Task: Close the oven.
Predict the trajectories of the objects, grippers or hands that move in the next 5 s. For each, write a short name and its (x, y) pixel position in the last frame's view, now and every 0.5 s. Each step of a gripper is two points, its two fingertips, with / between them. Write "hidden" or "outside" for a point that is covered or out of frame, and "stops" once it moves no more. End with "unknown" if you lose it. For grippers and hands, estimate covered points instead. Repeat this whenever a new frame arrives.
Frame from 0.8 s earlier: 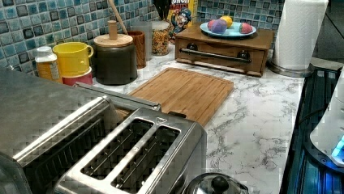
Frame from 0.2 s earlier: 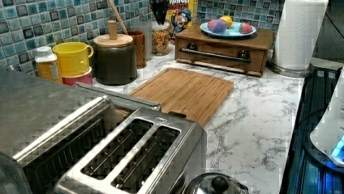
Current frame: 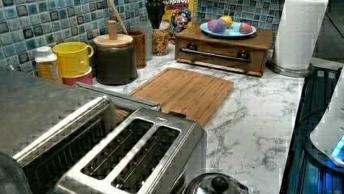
black robot gripper: (154, 29)/(157, 29) (147, 39)/(149, 40) (142, 54)/(145, 55) (142, 76)/(145, 78) (138, 92)/(142, 93) (130, 96)/(134, 98) (123, 95)/(127, 97) (123, 97)/(127, 99) (126, 98)/(130, 100) (126, 100)/(130, 101) (121, 90)/(126, 92)

